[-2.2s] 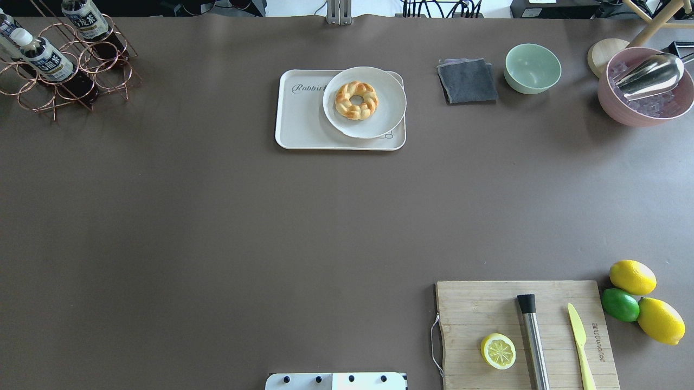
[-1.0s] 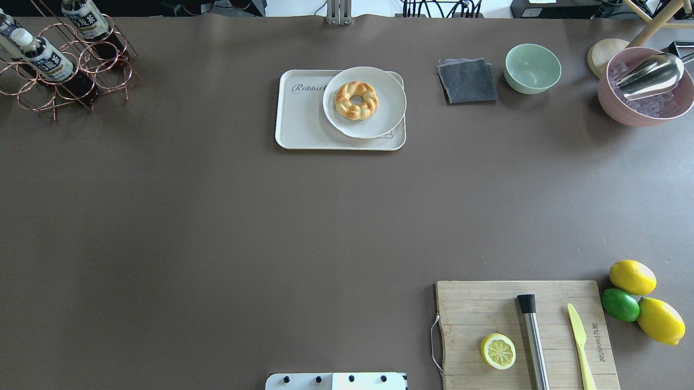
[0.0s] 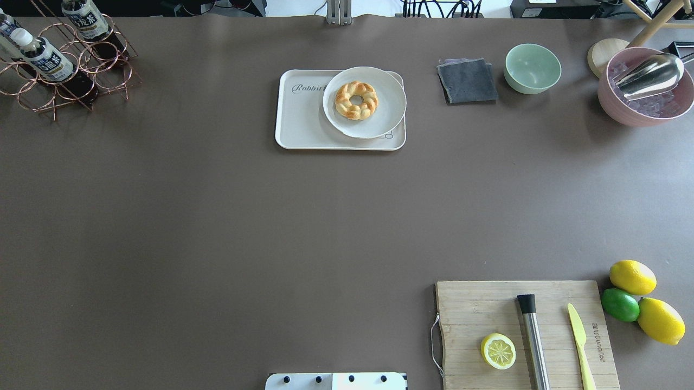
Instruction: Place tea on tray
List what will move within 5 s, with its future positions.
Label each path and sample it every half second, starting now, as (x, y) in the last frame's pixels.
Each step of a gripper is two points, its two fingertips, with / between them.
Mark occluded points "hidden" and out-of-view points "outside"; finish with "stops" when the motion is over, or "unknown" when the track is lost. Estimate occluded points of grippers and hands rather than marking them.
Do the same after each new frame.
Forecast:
robot's left gripper: outside outside outside outside outside outside outside outside outside/(32, 55) outside/(37, 35) (5, 25)/(46, 29)

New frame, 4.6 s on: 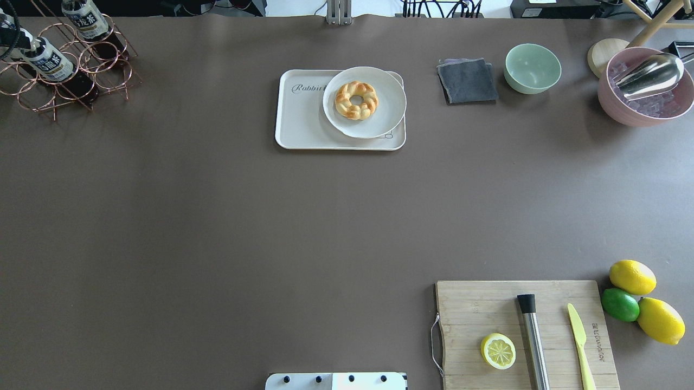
tea bottle with white cap: (56, 68) (56, 68) (56, 68) (56, 68) (54, 66) (42, 53) (22, 35) (16, 21) (60, 19) (131, 43) (200, 78)
robot's left gripper: outside/(39, 33) (7, 25)/(47, 30) (14, 32)/(50, 36) (19, 37)/(48, 40) (25, 35)/(42, 36) (7, 17)/(23, 18) outside outside outside (123, 11)/(143, 11) (222, 71)/(242, 69)

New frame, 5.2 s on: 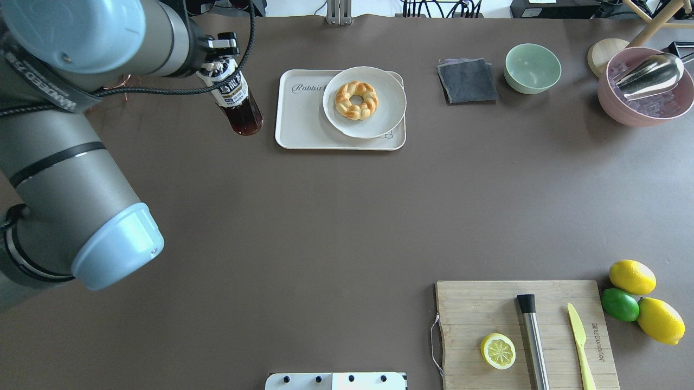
tea bottle with white cap: (231, 95) hidden (342, 189) (342, 202) stops
robot's left gripper: (261, 106)/(281, 104) (318, 156)/(337, 156) (333, 175)/(351, 176) (332, 190)/(350, 191) (329, 192)/(350, 193) (313, 194)/(363, 196) (286, 163)/(339, 168) (197, 117)/(250, 128) (91, 101)/(145, 109) outside/(36, 89) outside
robot's right gripper: outside outside outside outside outside outside outside outside (658, 119)/outside (560, 116)/(607, 126) (489, 129)/(536, 136)

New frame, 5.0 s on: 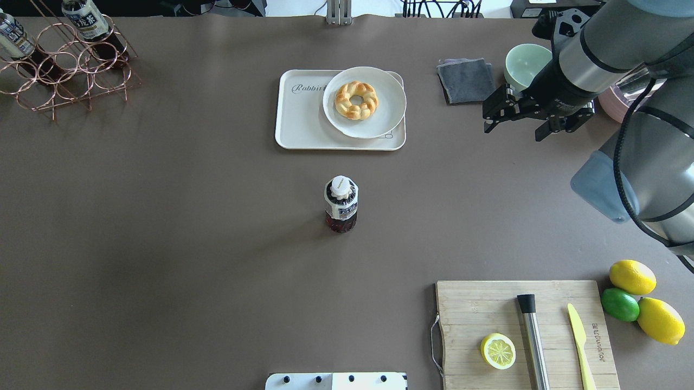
tea bottle with white cap: (342, 205) (342, 205) (342, 205) (342, 205) (342, 205) (342, 205) (342, 205) (342, 205) (342, 205) (342, 205) (340, 175)
robot's right gripper: (494, 128)/(541, 135) (456, 141)/(503, 147) (418, 150)/(466, 159) (354, 163)/(405, 173) (324, 180)/(378, 185) (326, 168)/(376, 171) (320, 167)/(369, 170) (323, 171)/(368, 174) (321, 180)/(365, 183) (329, 181)/(356, 183) (340, 153)/(358, 155)

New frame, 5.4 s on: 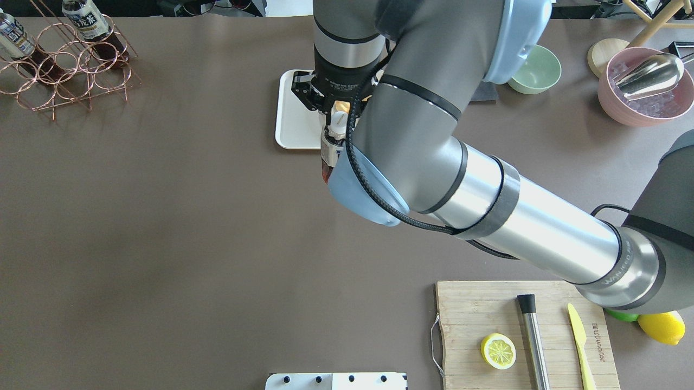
tea bottle with white cap: (338, 151) (320, 125) (301, 94) (298, 78) (299, 83) (300, 88) (300, 88) (300, 88) hidden (300, 88) (300, 88)
robot's right gripper: (325, 110)/(345, 112) (292, 68)/(310, 71) (289, 49)/(306, 52) (289, 46)/(305, 49) (287, 59)/(303, 61) (289, 60)/(306, 62) (272, 51)/(316, 56) (263, 51)/(313, 58) (317, 96)/(377, 101) (524, 128)/(588, 115) (663, 112)/outside

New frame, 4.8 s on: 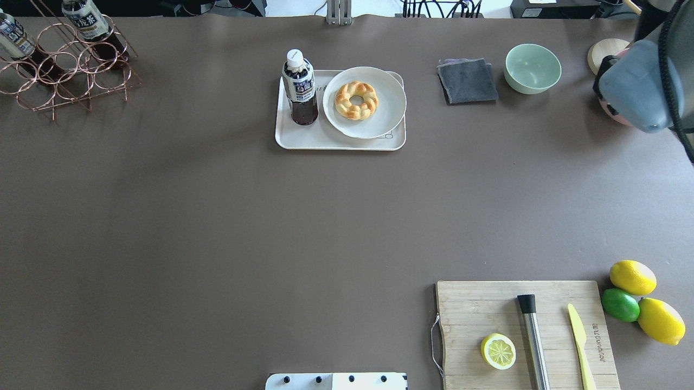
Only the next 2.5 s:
robot's right gripper: (632, 110)/(693, 92) outside outside outside stops

